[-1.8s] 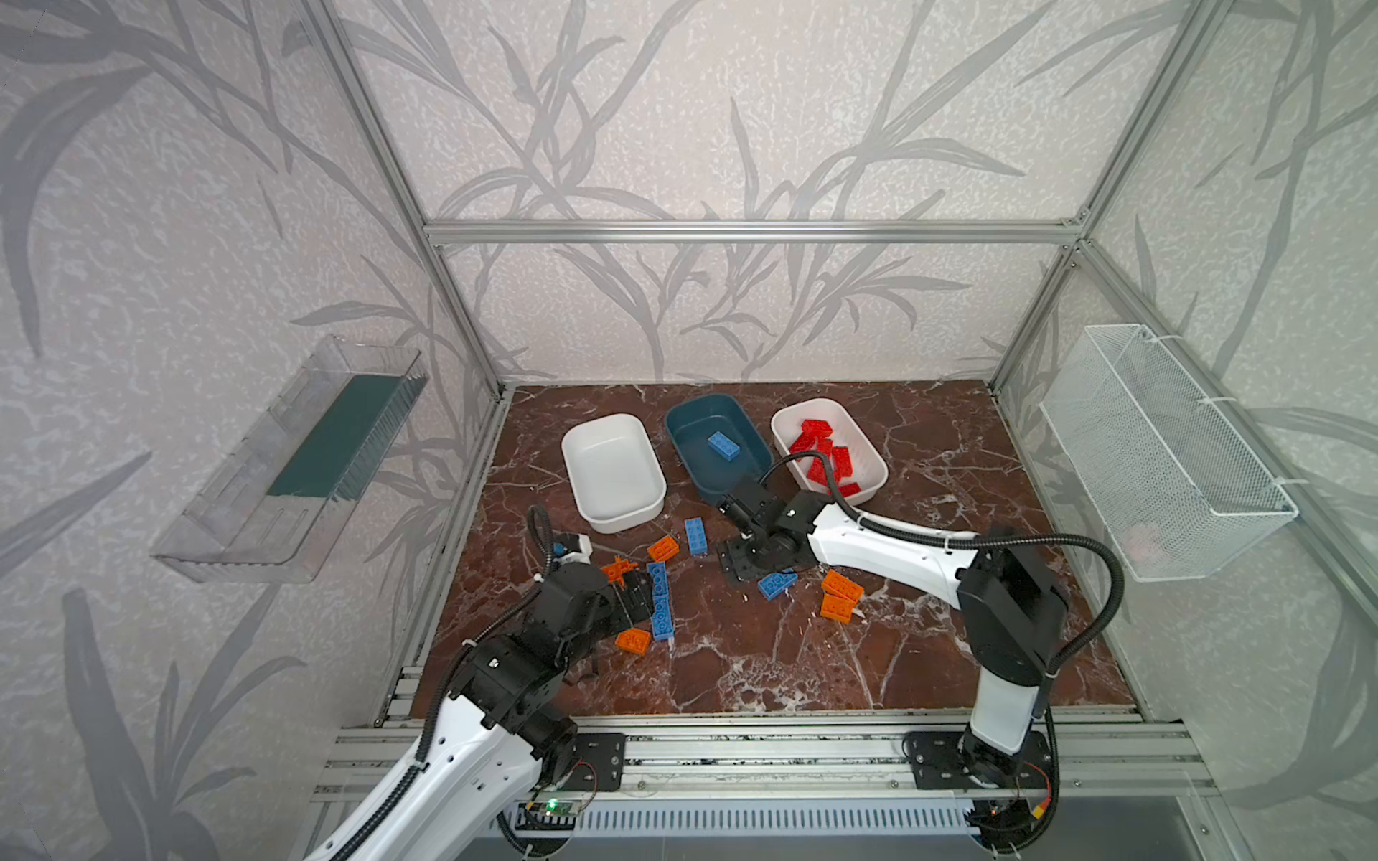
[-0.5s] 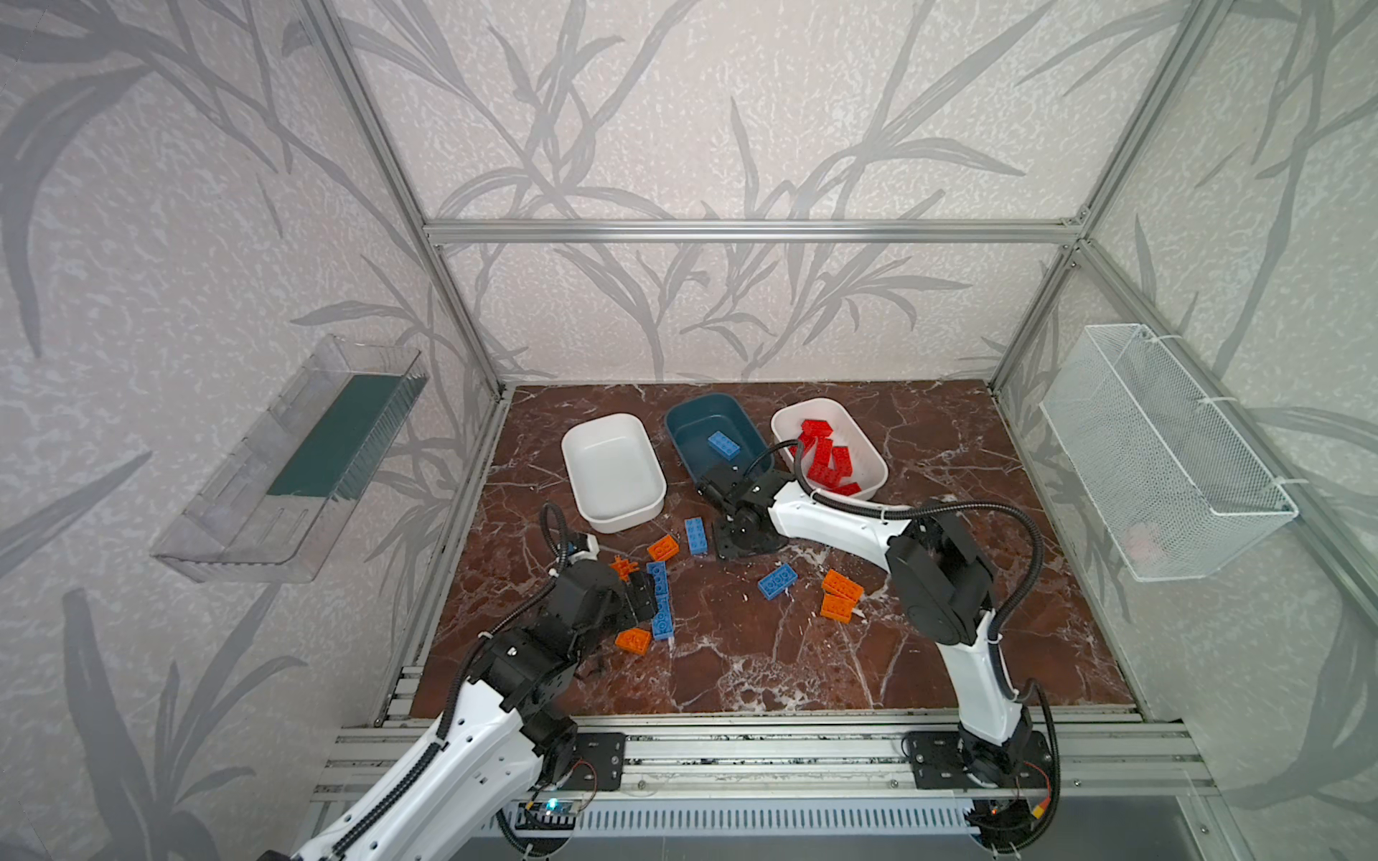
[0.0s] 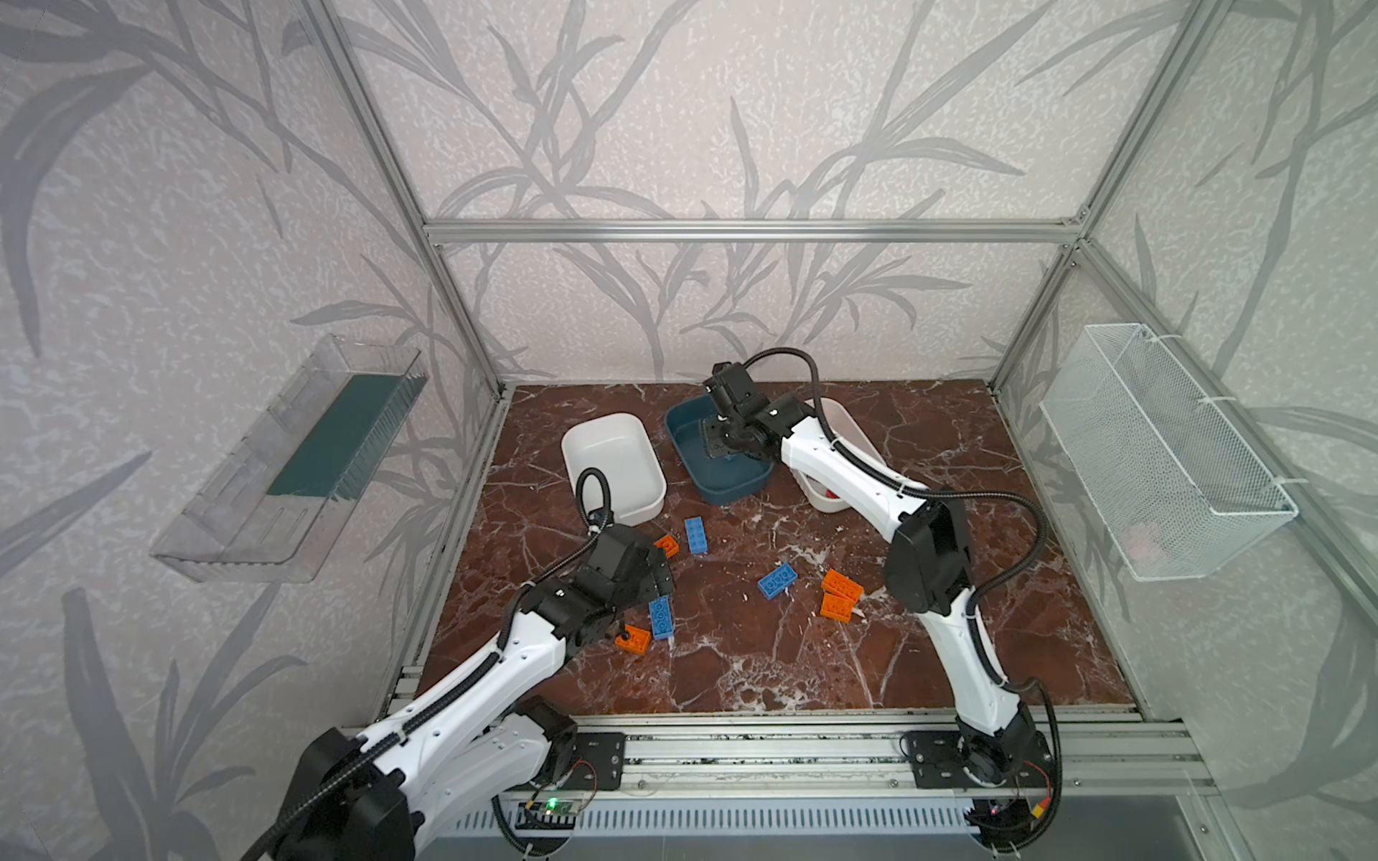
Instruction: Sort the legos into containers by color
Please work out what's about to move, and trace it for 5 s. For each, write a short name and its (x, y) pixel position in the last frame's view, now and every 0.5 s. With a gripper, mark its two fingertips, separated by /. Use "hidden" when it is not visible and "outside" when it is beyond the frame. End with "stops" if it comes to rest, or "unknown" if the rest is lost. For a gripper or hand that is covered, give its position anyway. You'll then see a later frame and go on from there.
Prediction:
robot's left gripper: (618, 580)/(667, 563) (626, 565)/(676, 548) (645, 555)/(694, 541) (676, 543)/(724, 534) (685, 525)/(725, 520) (690, 532)/(720, 528) (695, 537)/(708, 536) (715, 430)/(728, 428) (685, 425)/(700, 421) (688, 427)/(721, 420) (676, 514)/(713, 510)
robot's right gripper: (704, 438)/(735, 432) (701, 432)/(735, 425) (698, 407)/(738, 396) (792, 517)/(842, 503) (820, 555)/(868, 541) (825, 557)/(874, 543) (827, 555)/(876, 541) (844, 555)/(893, 542) (857, 545)/(907, 538) (858, 547)/(907, 539) (856, 578)/(902, 568)

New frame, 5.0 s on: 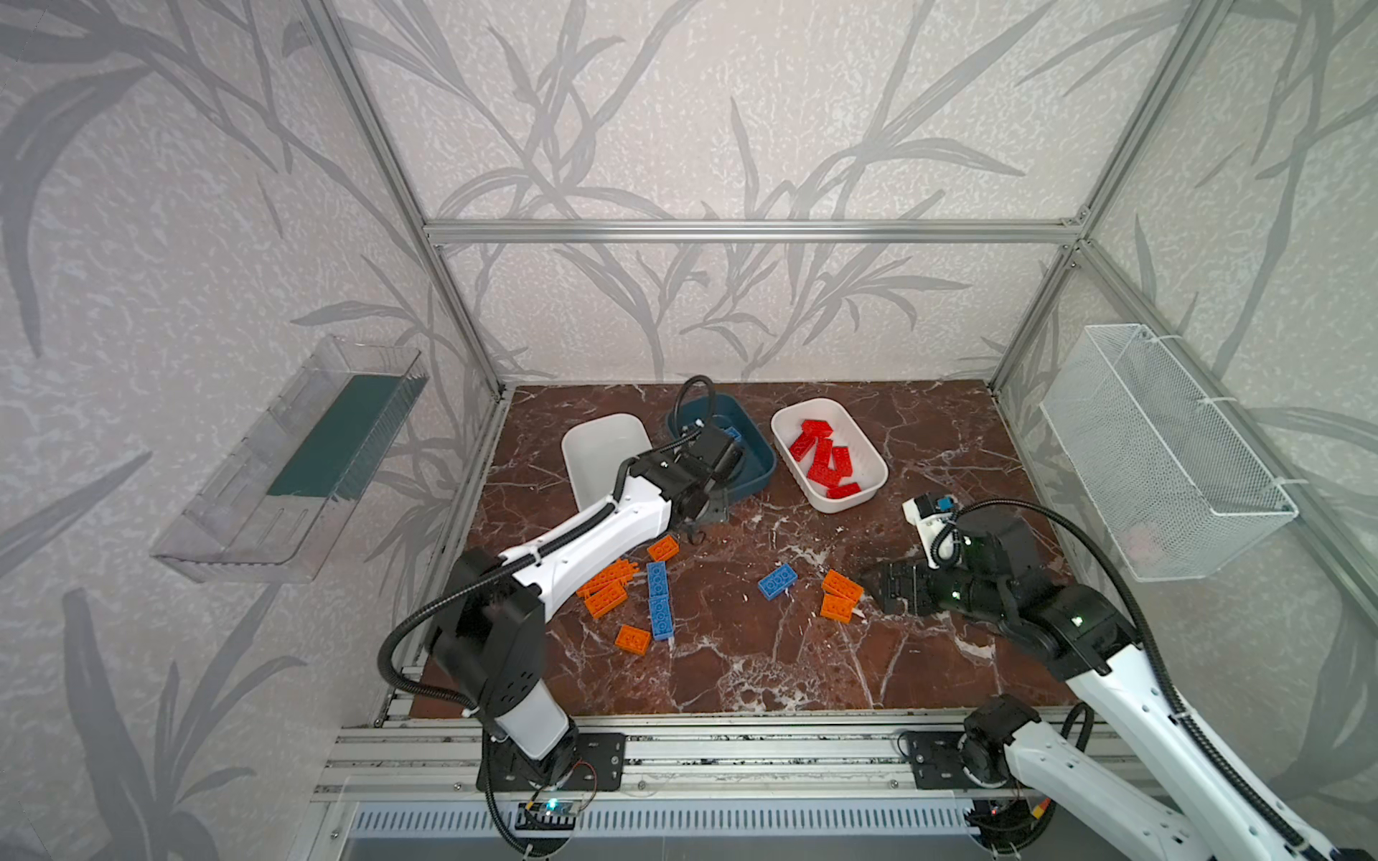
blue lego brick: (657, 581) hidden hidden hidden hidden hidden hidden (708, 455) stops
robot's left gripper: (678, 504)/(714, 500) (643, 583)/(680, 577) (646, 583)/(679, 574) (656, 582)/(670, 578) (659, 543)/(673, 539) (689, 447)/(702, 444) (697, 424)/(709, 422) (693, 428)/(724, 421) (666, 499)/(702, 493) (661, 599)/(698, 594) (648, 619)/(683, 612)
robot's right gripper: (858, 575)/(904, 565) (834, 600)/(881, 585) (829, 603)/(877, 588) (821, 600)/(871, 585) (812, 584)/(860, 566) (811, 558)/(859, 543) (831, 538)/(878, 532) (835, 534)/(881, 529) (840, 557)/(884, 547) (821, 607)/(866, 589) (818, 610)/(866, 592)

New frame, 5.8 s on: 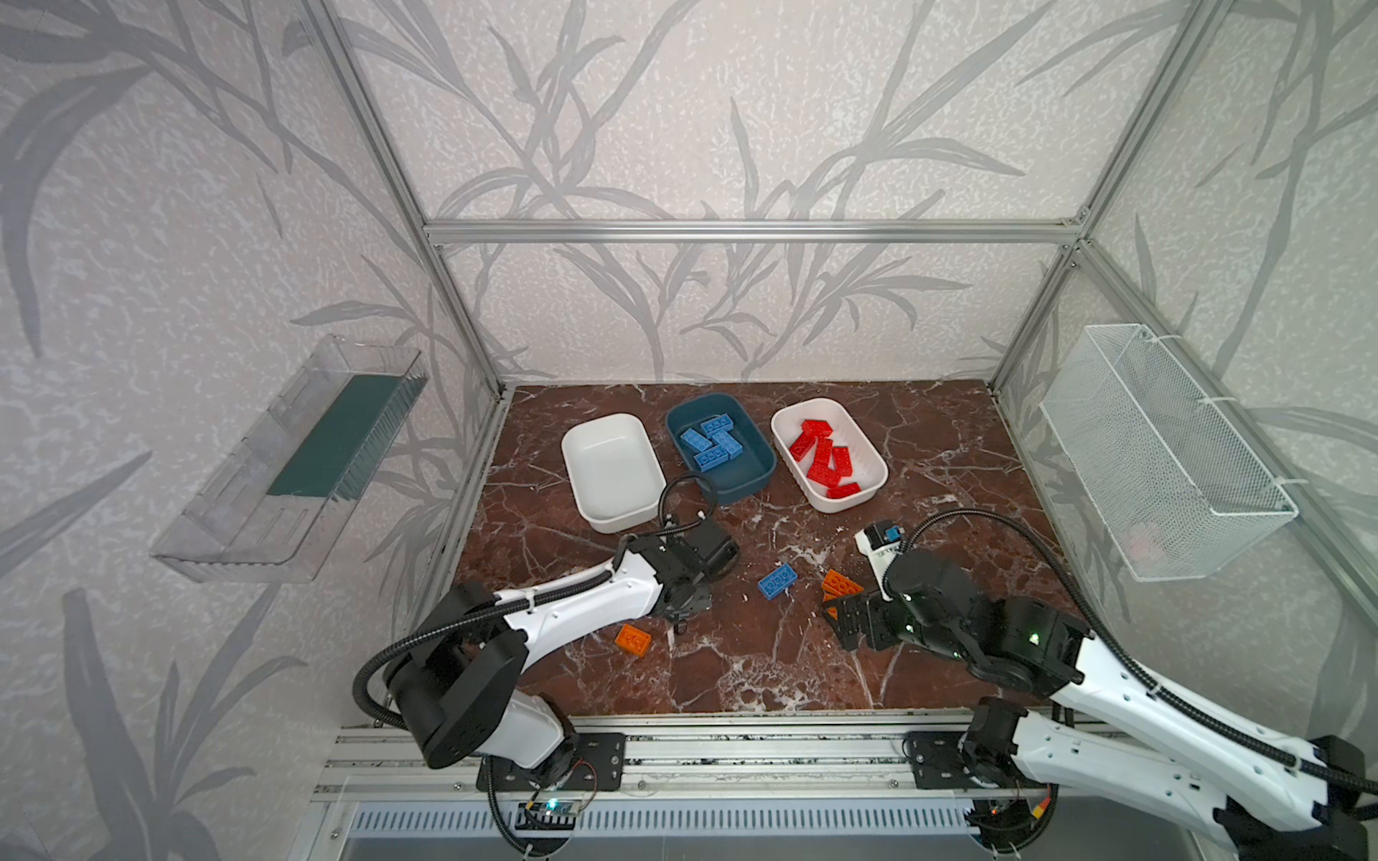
blue lego brick: (777, 581) (777, 581) (777, 581) (777, 581) (777, 581) (777, 581) (777, 581) hidden hidden hidden (727, 472)
robot's left gripper: (675, 595)/(690, 593) (683, 464)/(698, 460) (719, 446)/(732, 443) (728, 464)/(754, 459) (736, 483)/(770, 484) (757, 557)/(793, 569) (771, 574)/(806, 588) (771, 583)/(795, 595) (763, 545)/(775, 550) (722, 429)/(734, 428) (712, 458)/(746, 455)
robot's right gripper: (822, 608)/(871, 590) (821, 600)/(871, 581) (831, 555)/(880, 548) (828, 547)/(876, 541) (848, 554)/(895, 546) (876, 590)/(924, 585) (883, 600)/(932, 598) (880, 599)/(929, 598) (871, 589)/(921, 587) (841, 566)/(890, 561) (832, 555)/(879, 548)

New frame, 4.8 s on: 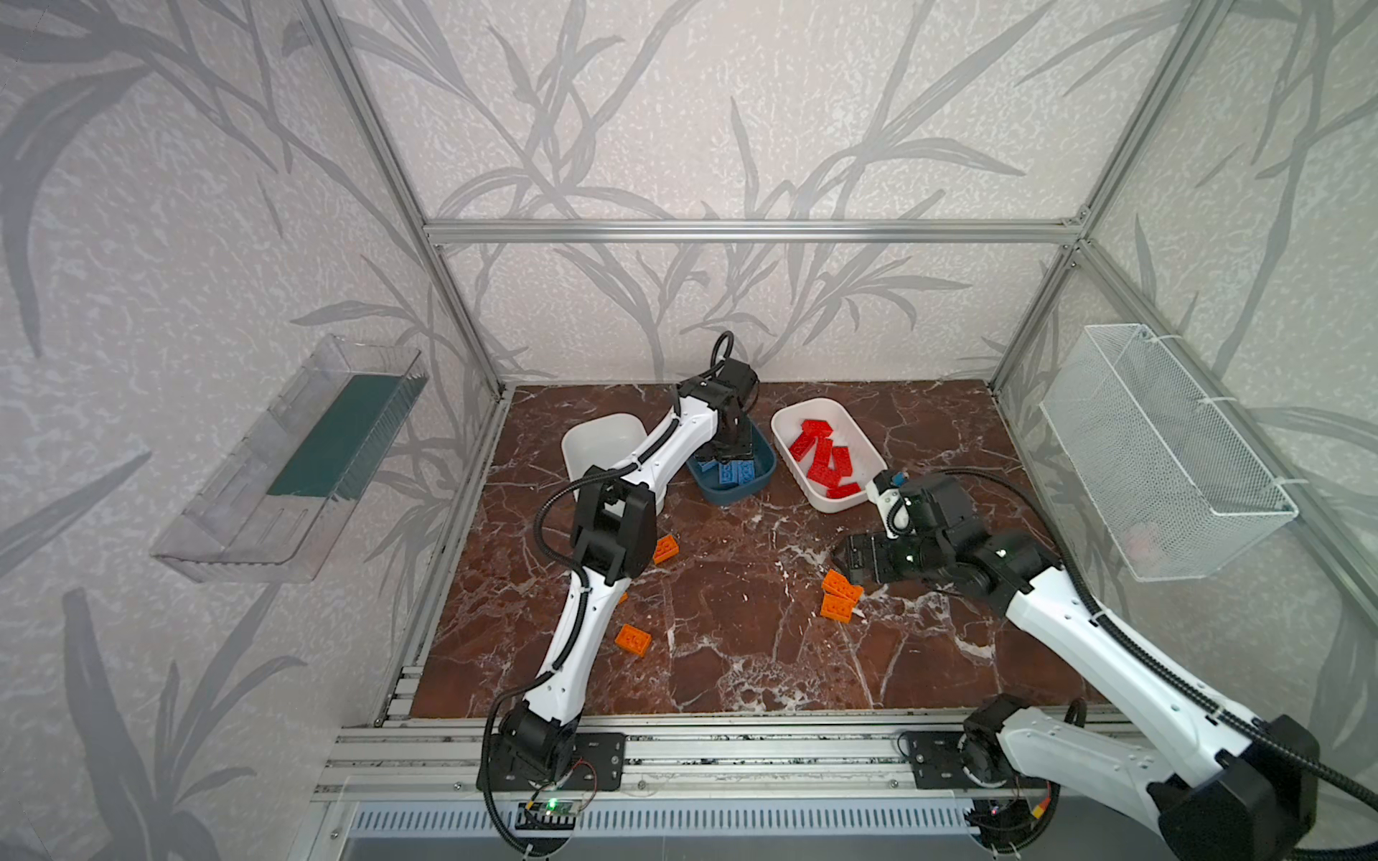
small orange lego brick: (663, 549) (663, 549) hidden hidden hidden hidden hidden (620, 469) hidden hidden (650, 484)
white plastic container: (614, 471) (614, 471) (614, 471) (614, 471) (614, 471) (614, 471) (614, 471) (614, 471) (629, 482) (648, 495) (652, 497)
robot's left gripper: (717, 455)/(746, 453) (679, 474)/(716, 469) (645, 574)/(683, 559) (650, 559)/(688, 542) (653, 555)/(683, 541) (663, 544)/(684, 536) (631, 467)/(652, 458) (611, 470)/(643, 457) (628, 499)/(659, 488) (653, 523)/(687, 514) (598, 573)/(640, 556)
robot's right gripper: (833, 556)/(881, 550) (828, 556)/(874, 547) (826, 579)/(872, 562) (829, 584)/(876, 568) (817, 588)/(862, 571) (816, 588)/(861, 569) (814, 576)/(859, 558) (823, 562)/(869, 549) (823, 562)/(869, 550) (851, 579)/(898, 569) (857, 589)/(903, 578)

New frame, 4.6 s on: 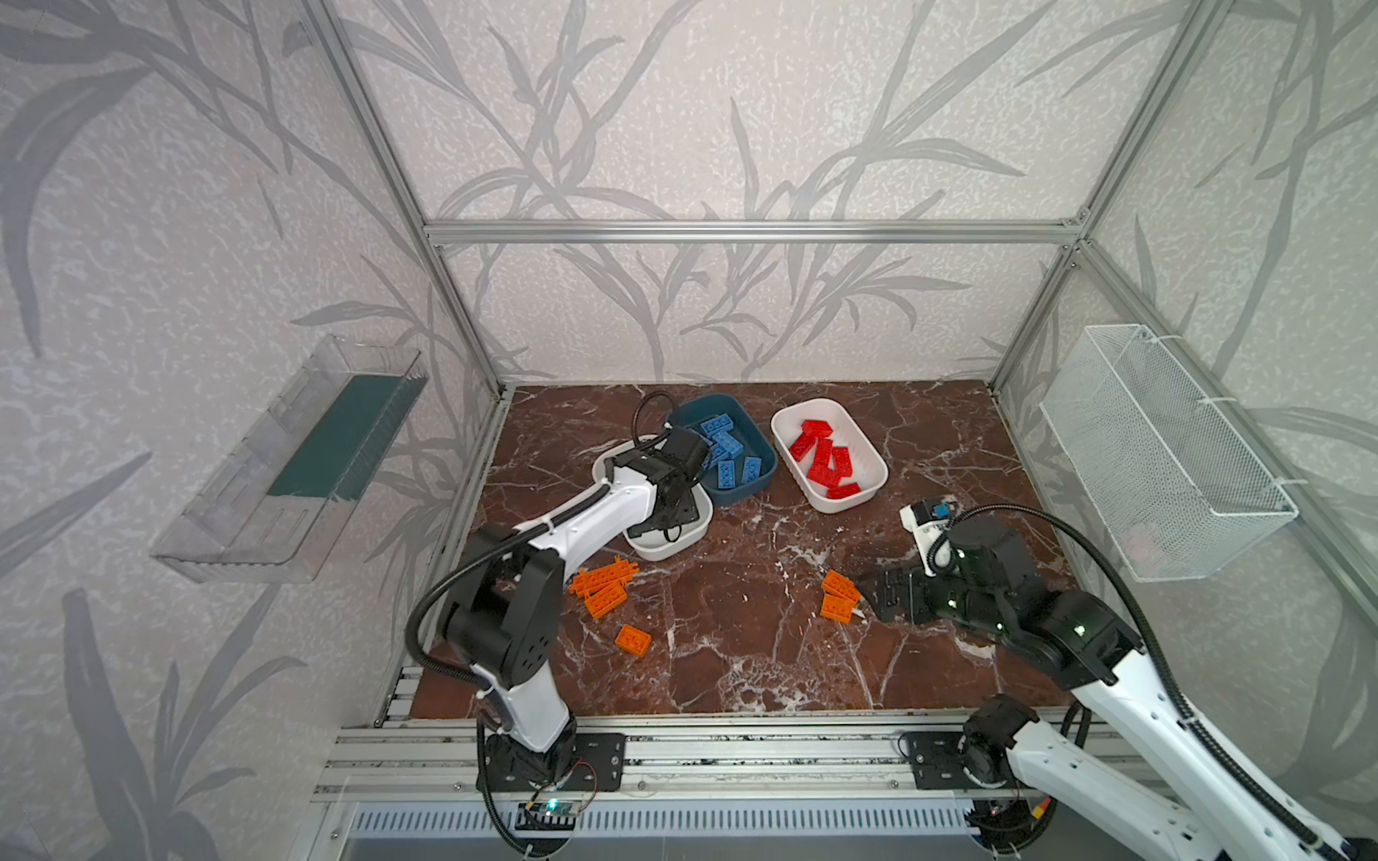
orange lego brick: (605, 598) (605, 598) hidden hidden hidden hidden hidden hidden (624, 482) stops
robot's left gripper: (644, 522)/(681, 511) (590, 594)/(633, 575) (590, 623)/(631, 599) (586, 621)/(625, 595) (591, 615)/(619, 596) (608, 547)/(637, 529) (631, 481)/(658, 467) (613, 491)/(653, 469) (573, 577)/(622, 547) (576, 596)/(624, 567) (579, 583)/(625, 554)
robot's right gripper: (856, 582)/(903, 572) (855, 590)/(902, 579) (849, 591)/(895, 578) (839, 588)/(885, 576) (831, 579)/(876, 567) (822, 571)/(867, 558) (818, 563)/(864, 552) (823, 557)/(868, 546) (831, 557)/(874, 544) (847, 573)/(890, 560) (844, 576)/(888, 564)

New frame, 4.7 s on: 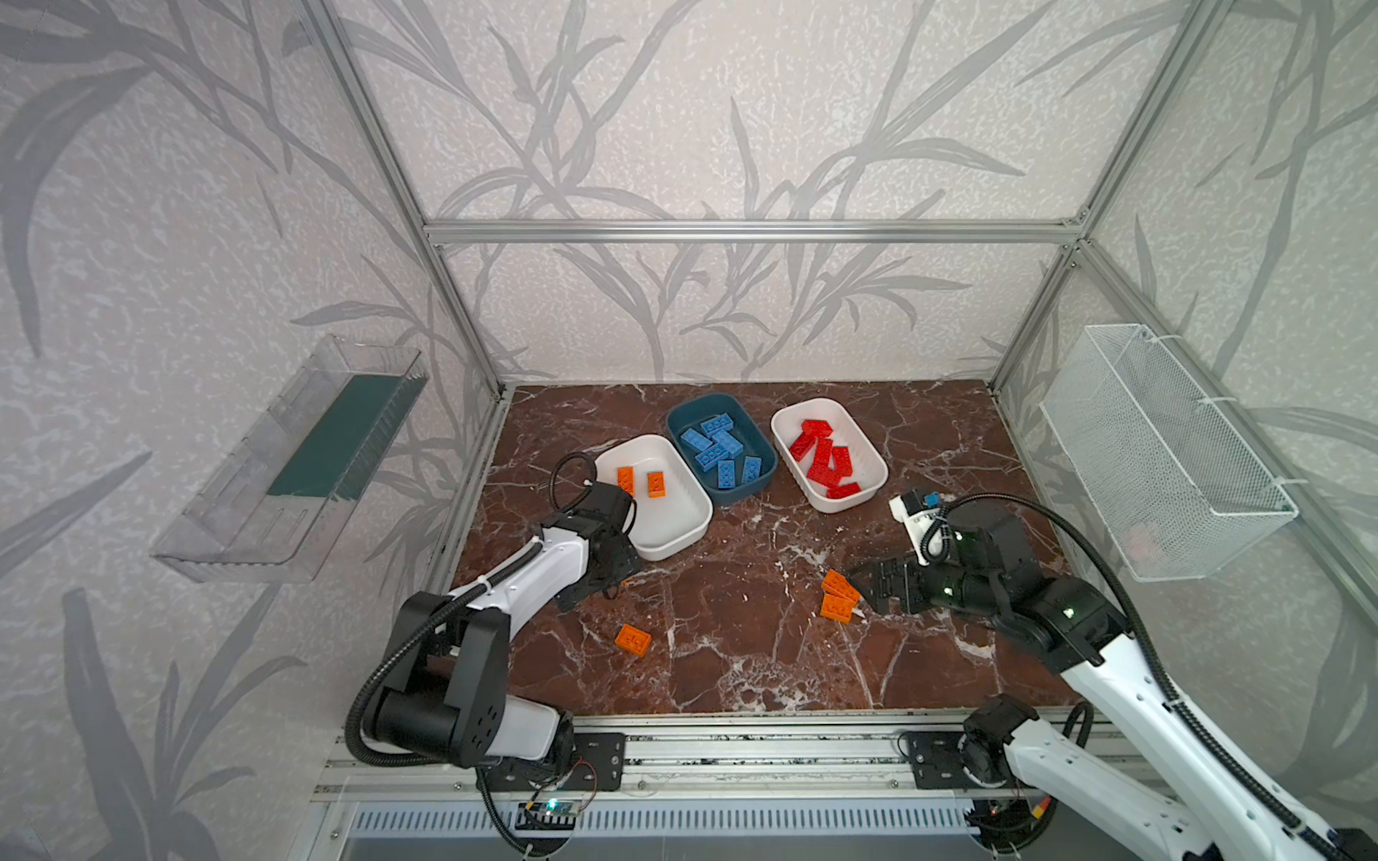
long orange lego piece: hidden hidden (603, 568) (603, 568) (603, 568) (603, 568) (603, 568) (595, 556) (595, 536) (640, 502) (658, 512)
robot's left gripper: (578, 594)/(625, 566) (579, 581)/(625, 552) (563, 564)/(612, 534) (588, 590)/(610, 538) (607, 593)/(611, 541) (613, 586)/(613, 540) (609, 581)/(607, 550) (599, 581)/(600, 566) (594, 517)/(600, 502) (642, 495)/(652, 484) (639, 500)/(669, 475)

